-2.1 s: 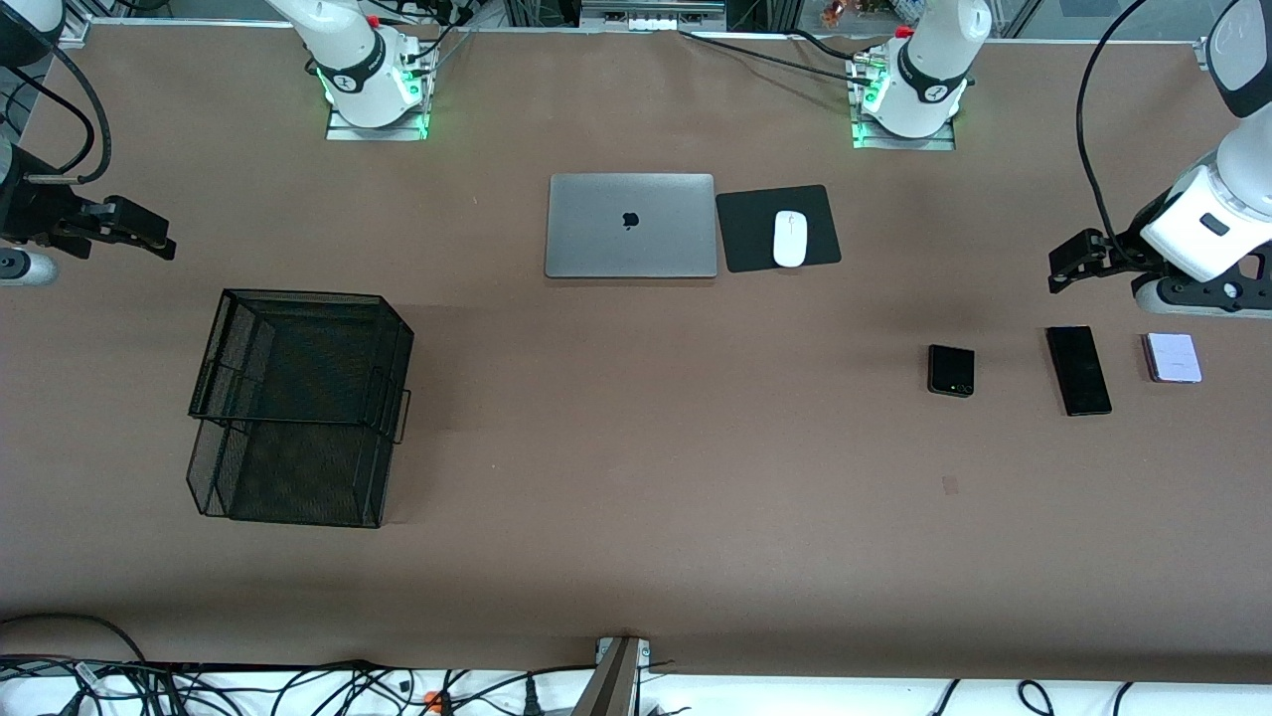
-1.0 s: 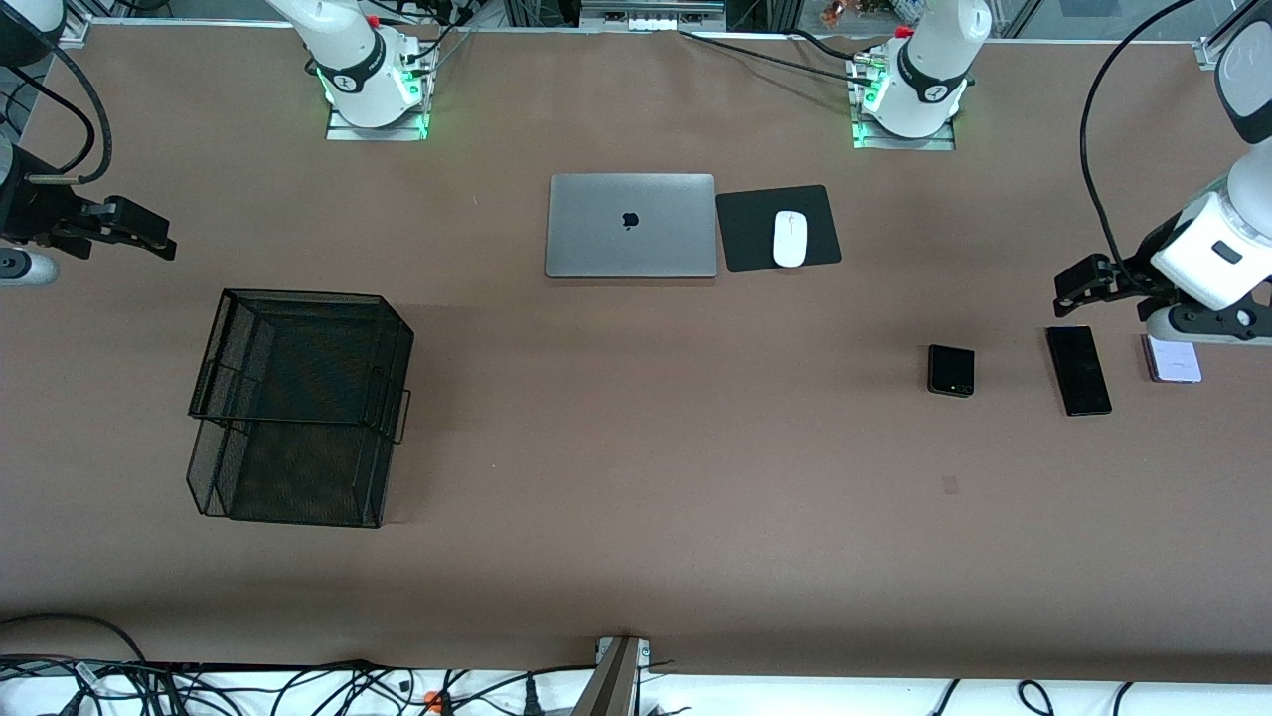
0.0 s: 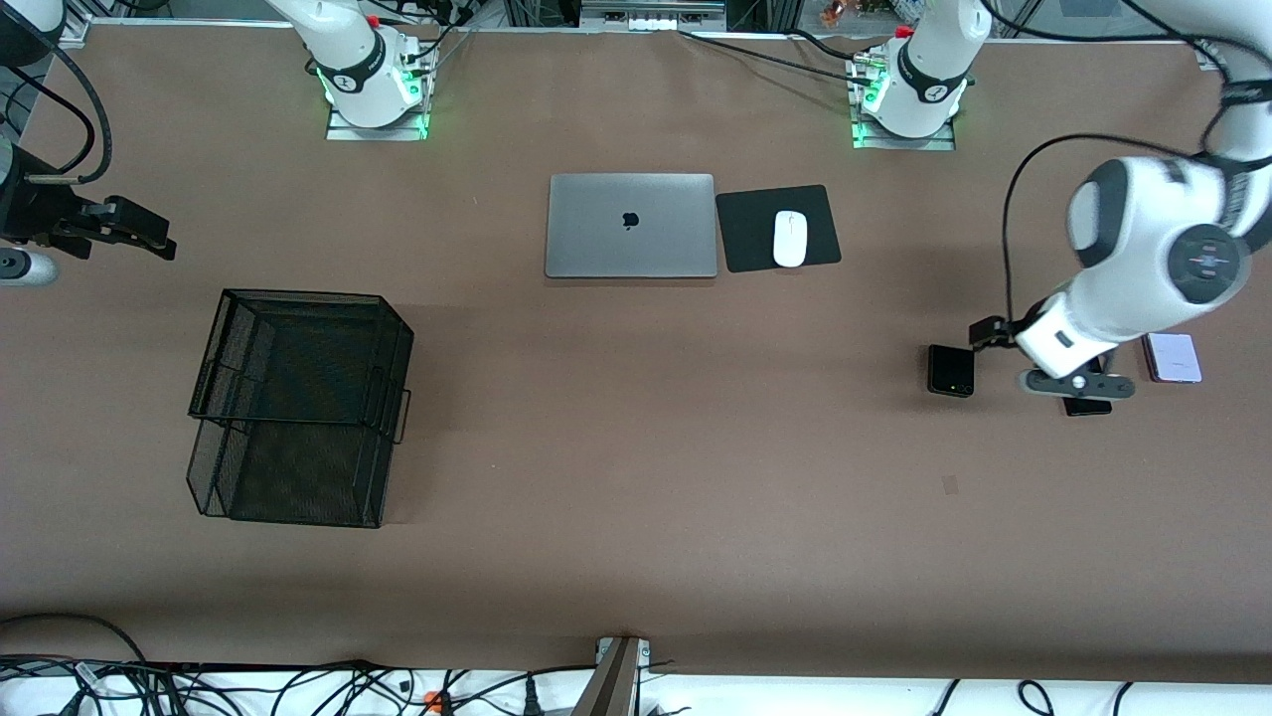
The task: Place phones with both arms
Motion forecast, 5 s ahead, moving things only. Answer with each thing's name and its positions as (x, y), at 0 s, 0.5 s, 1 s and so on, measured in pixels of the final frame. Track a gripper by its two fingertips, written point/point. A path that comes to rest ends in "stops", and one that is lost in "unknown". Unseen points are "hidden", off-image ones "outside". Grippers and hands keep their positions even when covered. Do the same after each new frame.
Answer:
small square black folded phone: (952, 370) (952, 370) (952, 370) (953, 374) (889, 377) (785, 375) (681, 373) (648, 372) stops
robot's left gripper: (983, 343)/(1045, 348) (942, 361)/(997, 369) (935, 365)/(987, 372) (937, 367)/(980, 373) (898, 373)/(944, 381) (697, 346)/(743, 348) (629, 364)/(674, 366) (725, 387)/(782, 383) (973, 393)/(1041, 395) (1084, 379)/(1147, 377) (1071, 372)/(1125, 371)
robot's right gripper: (92, 252)/(169, 253) (92, 252)/(169, 253) (92, 252)/(169, 253) (92, 252)/(169, 253) (92, 252)/(169, 254) (92, 252)/(169, 254) (92, 252)/(169, 254) (96, 255)/(173, 256) (297, 261)/(371, 262) (559, 251)/(623, 261) (627, 313)/(683, 322)

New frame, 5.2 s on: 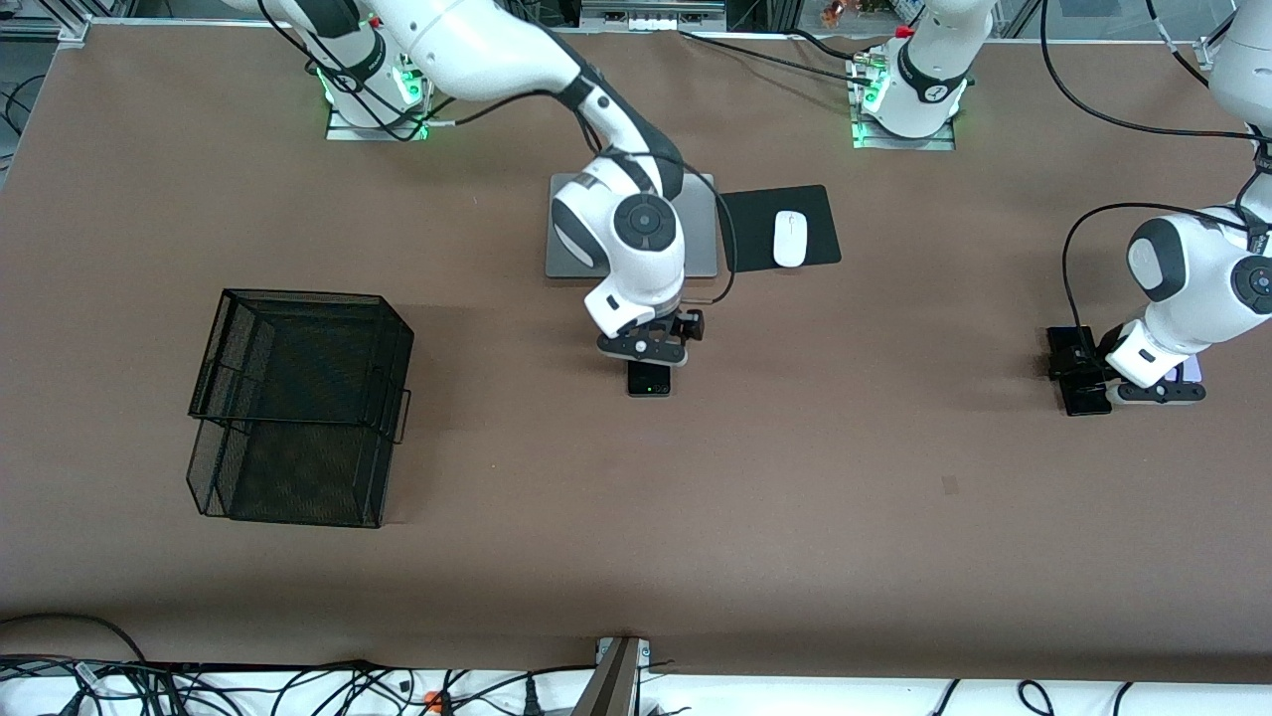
small square black folded phone: (648, 372) (648, 372) (648, 373) (614, 378) (493, 367) (347, 354) (243, 360) (246, 364) stops
long black smartphone: (1077, 370) (1076, 371) (1084, 368) (1042, 368) (899, 359) (756, 342) (642, 346) stops
robot's left gripper: (1064, 372)/(1116, 372) (1067, 374)/(1109, 373) (1068, 369)/(1112, 371) (1039, 372)/(1089, 375) (864, 358)/(911, 371) (699, 341)/(741, 349) (625, 357)/(672, 360) (732, 395)/(789, 387) (950, 378)/(1025, 380) (1130, 369)/(1211, 373) (1181, 359)/(1247, 365)
robot's right gripper: (628, 334)/(680, 342) (622, 352)/(672, 359) (622, 355)/(670, 361) (609, 364)/(653, 371) (467, 341)/(522, 346) (280, 312)/(337, 310) (217, 331)/(268, 333) (220, 348)/(272, 354) (206, 338)/(269, 343) (408, 312)/(471, 321) (602, 310)/(659, 321)

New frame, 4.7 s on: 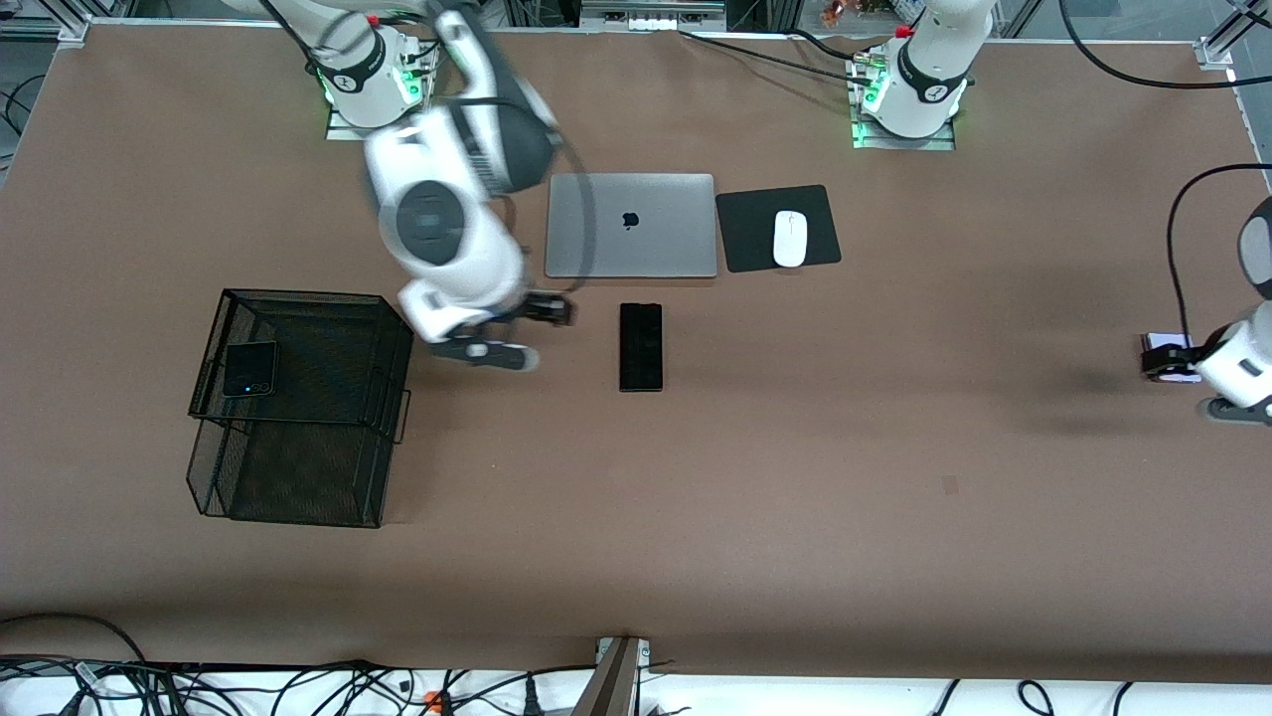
long black smartphone: (640, 346) (640, 346) (640, 346) (640, 346) (638, 345) (601, 336) (429, 326) (303, 343) (315, 350) (326, 357) (334, 362)
lilac folded phone: (1173, 358) (1173, 358) (1173, 358) (1174, 359) (1178, 365) (1171, 389) (1059, 402) (804, 376) (741, 376) (678, 376) (634, 376)
robot's left gripper: (1166, 369)/(1242, 372) (1158, 356)/(1214, 365) (1165, 361)/(1220, 371) (1163, 351)/(1214, 358) (1164, 355)/(1208, 361) (1169, 377)/(1220, 390) (1036, 405)/(1092, 411) (776, 374)/(828, 383) (638, 389)/(683, 395) (614, 384)/(665, 387) (707, 395)/(766, 397)
robot's right gripper: (498, 311)/(558, 322) (622, 316)/(677, 325) (614, 337)/(664, 342) (614, 338)/(659, 342) (621, 338)/(662, 342) (589, 318)/(637, 325) (385, 310)/(441, 316) (279, 332)/(330, 332) (300, 344)/(348, 345) (301, 353)/(357, 354) (277, 338)/(339, 337)

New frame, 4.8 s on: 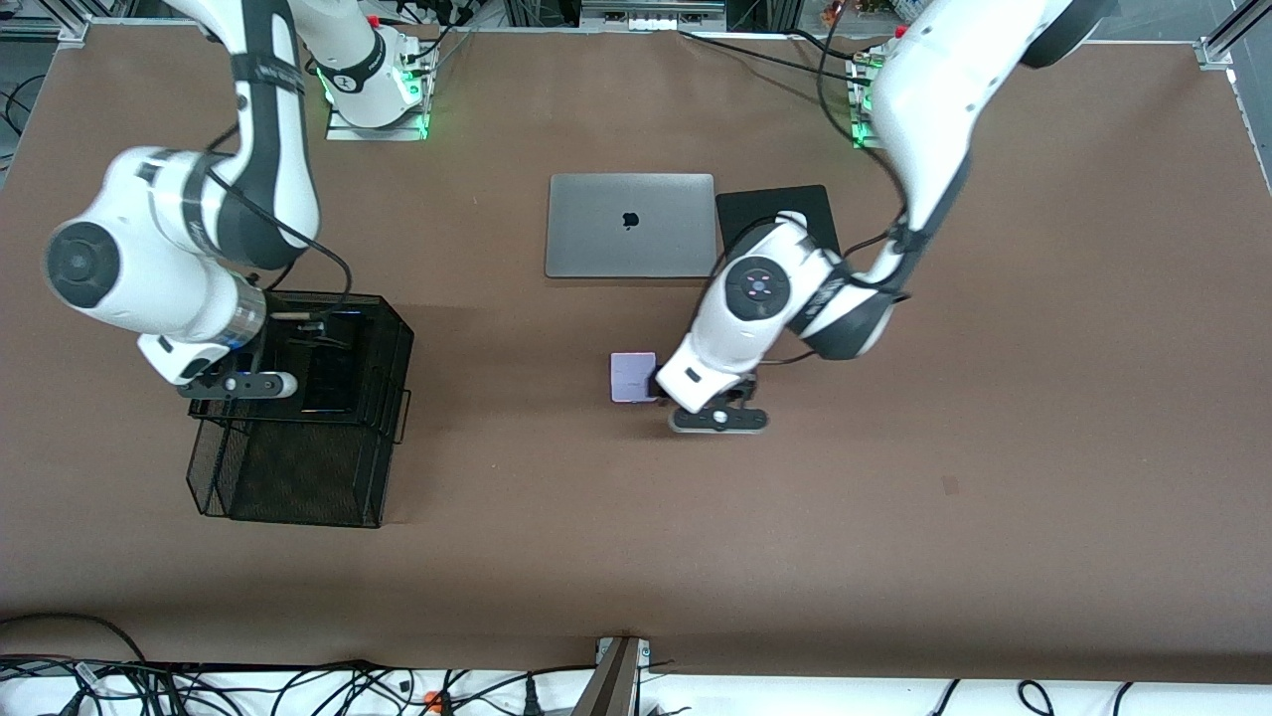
lilac folded phone: (634, 376) (634, 376) (634, 376) (634, 376) (634, 376) (633, 377) (632, 378) (572, 368) (468, 370) (282, 427) (250, 478)
robot's left gripper: (666, 399)/(722, 400) (815, 391)/(881, 396) (955, 337)/(1032, 341) (1038, 265)/(1117, 268) (1044, 251)/(1125, 256) (1032, 249)/(1114, 256) (1025, 245)/(1103, 251) (1010, 248)/(1084, 257) (1077, 265)/(1159, 270) (1085, 315)/(1169, 319) (1078, 318)/(1163, 325)
robot's right gripper: (286, 343)/(345, 343) (333, 325)/(397, 330) (532, 309)/(591, 319) (600, 317)/(654, 327) (597, 354)/(648, 362) (604, 364)/(655, 369) (607, 371)/(652, 373) (601, 362)/(647, 365) (447, 346)/(504, 353) (222, 410)/(282, 408) (234, 470)/(287, 462)

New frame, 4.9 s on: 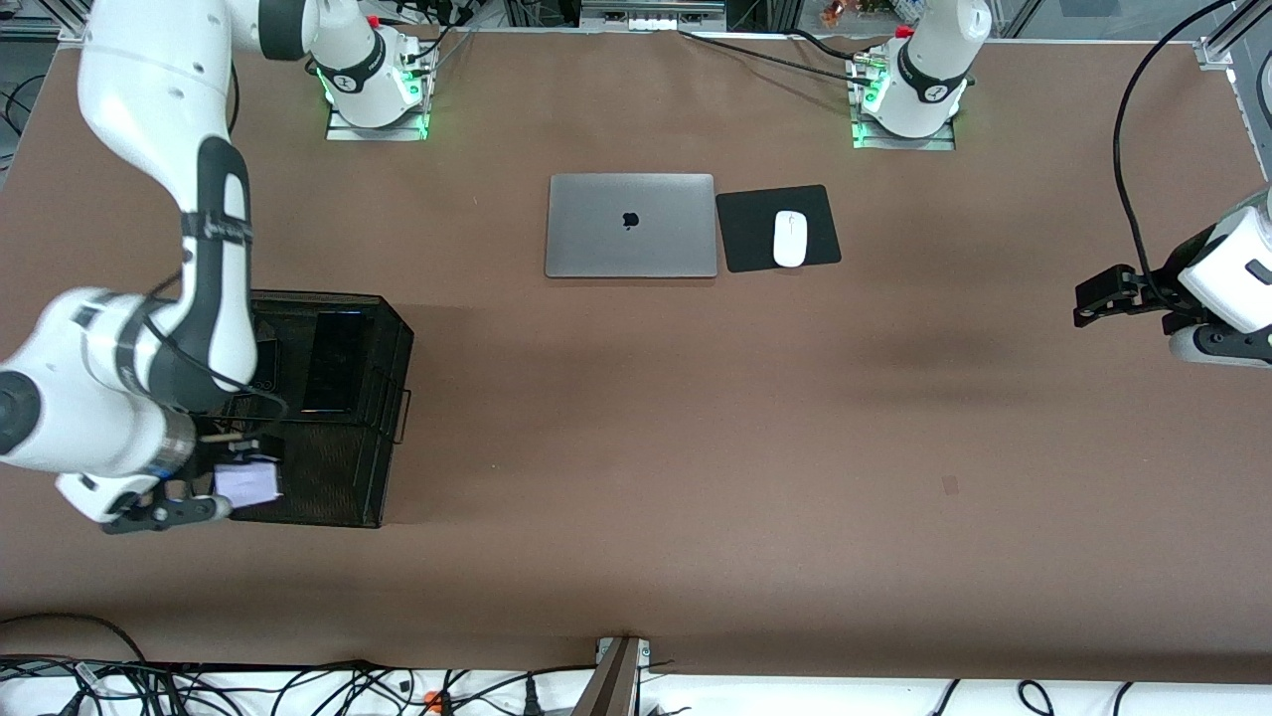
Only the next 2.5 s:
lilac folded phone: (247, 477) (269, 482) (291, 487) stops
robot's right gripper: (219, 464)/(274, 457) (266, 483)/(316, 475) (258, 480)/(312, 474) (163, 433)/(229, 424) (106, 337)/(181, 332) (81, 269)/(161, 270)

